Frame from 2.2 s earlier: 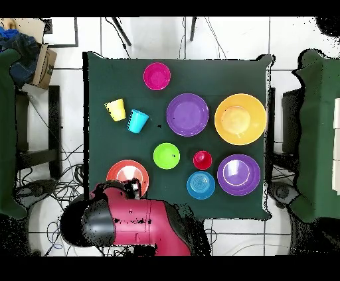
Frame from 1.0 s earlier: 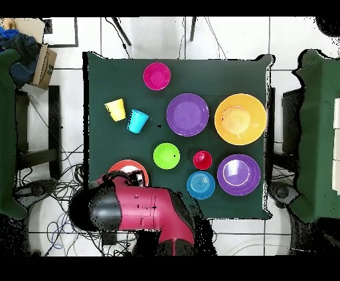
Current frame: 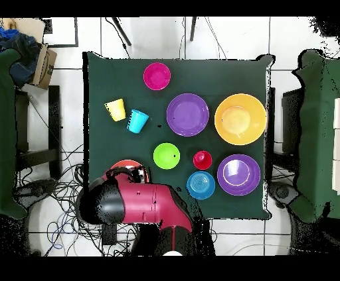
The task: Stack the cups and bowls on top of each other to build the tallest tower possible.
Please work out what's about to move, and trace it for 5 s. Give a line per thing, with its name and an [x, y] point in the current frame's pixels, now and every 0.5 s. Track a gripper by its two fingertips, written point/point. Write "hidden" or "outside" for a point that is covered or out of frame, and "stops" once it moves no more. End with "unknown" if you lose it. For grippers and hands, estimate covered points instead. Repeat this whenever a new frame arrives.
robot gripper: [127, 179]/[143, 180] [128, 180]/[144, 181] [128, 180]/[144, 181] [129, 181]/[145, 182] [130, 184]/[145, 185] [133, 188]/[148, 189] stops

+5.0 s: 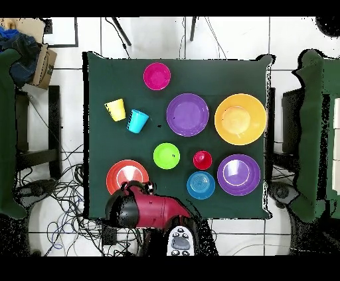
robot gripper: [134, 190]/[148, 191] [134, 191]/[148, 192] [134, 191]/[148, 192] [135, 192]/[149, 193] [134, 193]/[148, 194] [133, 194]/[147, 196] [133, 196]/[147, 197] [134, 195]/[148, 196] [134, 197]/[148, 198] [134, 199]/[147, 200] [131, 201]/[145, 202]

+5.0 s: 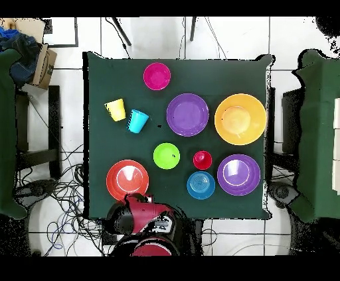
robot gripper: [131, 201]/[144, 202] [132, 201]/[145, 202] [132, 200]/[146, 202] [133, 199]/[146, 200] [133, 200]/[146, 201] [132, 200]/[146, 201] [132, 197]/[146, 198] [133, 194]/[146, 195] [133, 192]/[147, 194] stops

